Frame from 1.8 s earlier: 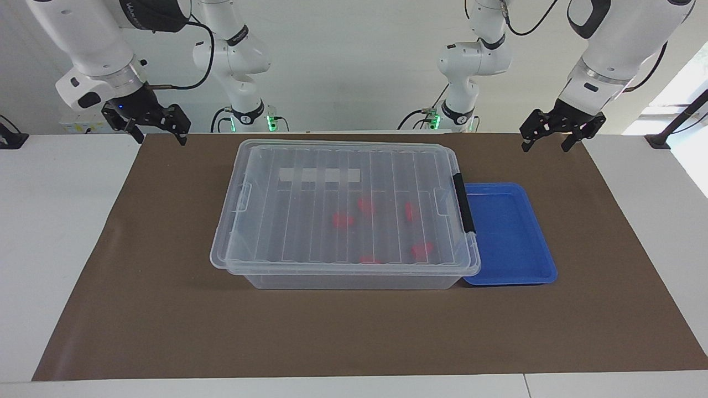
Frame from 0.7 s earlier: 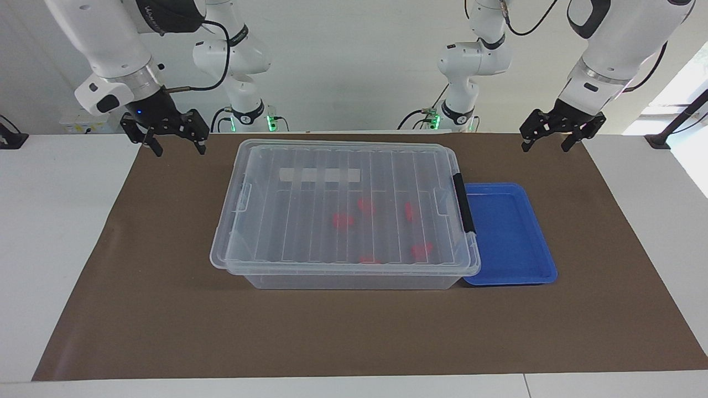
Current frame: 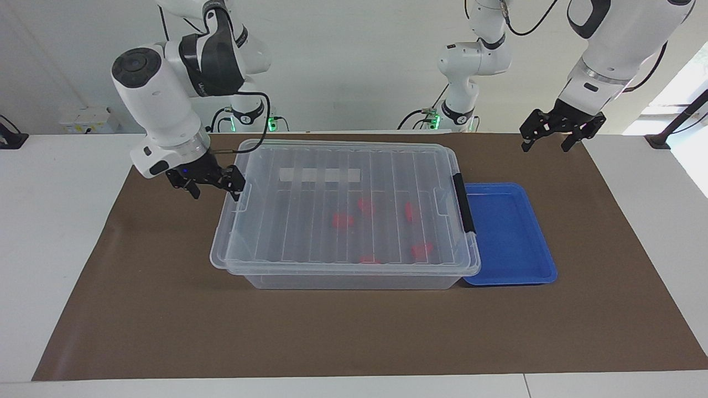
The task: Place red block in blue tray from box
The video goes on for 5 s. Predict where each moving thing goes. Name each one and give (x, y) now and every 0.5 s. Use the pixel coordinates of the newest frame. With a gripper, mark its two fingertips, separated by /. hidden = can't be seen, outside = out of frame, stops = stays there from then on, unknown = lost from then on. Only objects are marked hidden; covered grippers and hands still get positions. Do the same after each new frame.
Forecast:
clear plastic lid: (346, 202) (346, 202) (346, 202) (346, 202) (341, 202) (332, 201) (322, 201) (307, 201) (290, 201) (274, 200) (263, 198)
robot's left gripper: (529, 148)/(566, 147) (529, 148)/(566, 147) (529, 148)/(566, 147) (529, 148)/(566, 147) (529, 148)/(566, 147) (528, 148)/(566, 147) (528, 148)/(565, 147) (525, 147)/(562, 147) (521, 147)/(559, 147) (475, 159)/(512, 160) (422, 175)/(454, 173)
robot's right gripper: (199, 195)/(236, 198) (209, 199)/(244, 201) (210, 195)/(245, 197) (207, 193)/(241, 195) (196, 196)/(231, 196) (185, 199)/(220, 198) (171, 201)/(206, 199) (159, 203)/(195, 200) (141, 203)/(177, 199) (128, 202)/(164, 197) (116, 200)/(153, 195)

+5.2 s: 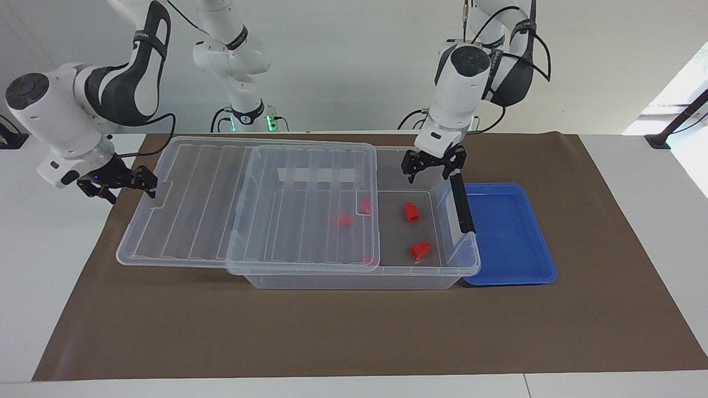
red block: (412, 212) (412, 212) (412, 212) (412, 212) (412, 211) (418, 200) (434, 179) (490, 176) (518, 195) (503, 219) (496, 231)
robot's left gripper: (412, 182)/(443, 179) (395, 201)/(423, 194) (396, 210)/(423, 202) (398, 215)/(425, 206) (403, 219)/(417, 214) (411, 205)/(421, 201) (427, 182)/(437, 178) (486, 179)/(498, 176) (513, 197)/(524, 196) (495, 229)/(506, 228) (490, 234)/(506, 233)
robot's right gripper: (114, 200)/(151, 195) (111, 199)/(148, 194) (120, 191)/(159, 187) (128, 146)/(170, 146) (147, 132)/(189, 132) (161, 134)/(202, 135) (165, 137)/(205, 139) (147, 143)/(188, 146) (104, 162)/(124, 162) (119, 184)/(120, 184) (130, 189)/(130, 189)

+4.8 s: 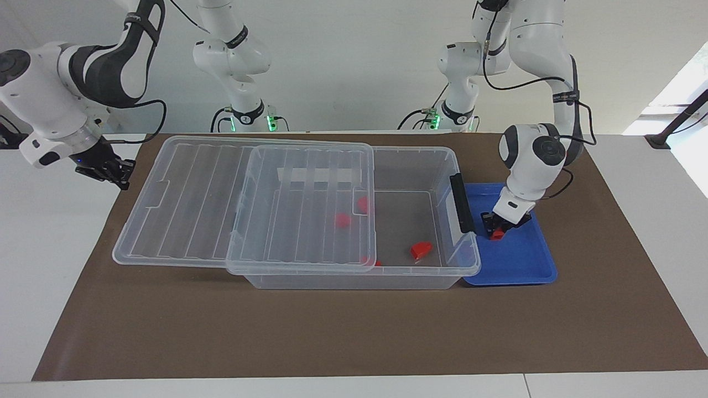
clear plastic lid: (257, 198) (261, 198) (276, 199) (289, 200) (304, 201) (318, 201) (328, 202) (339, 202) (345, 202) stops
robot's left gripper: (493, 235)/(503, 234) (492, 224)/(522, 221) (514, 183)/(548, 180) (537, 153)/(573, 148) stops
robot's right gripper: (126, 187)/(127, 187) (140, 192)/(140, 192) (154, 195)/(155, 195) (168, 198)/(168, 198) (186, 200)/(186, 200) (196, 200)/(197, 200) (208, 202)/(208, 202) (218, 201)/(218, 201) (224, 202)/(224, 202) (220, 196)/(220, 196) (196, 171)/(201, 172)

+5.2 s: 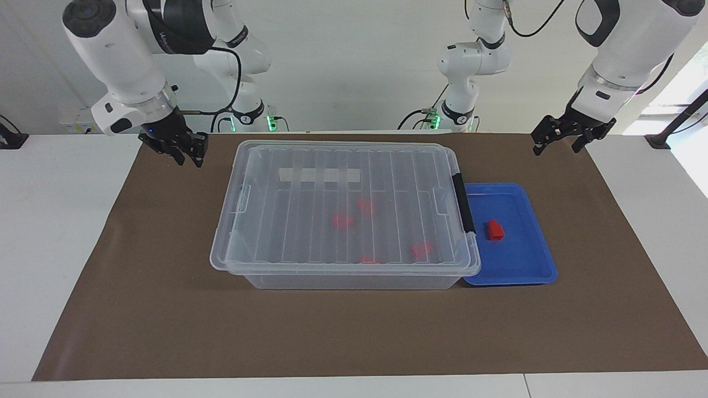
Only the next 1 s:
robot's right gripper: (181, 160)/(198, 162) (152, 142)/(190, 147) (153, 143)/(192, 148)

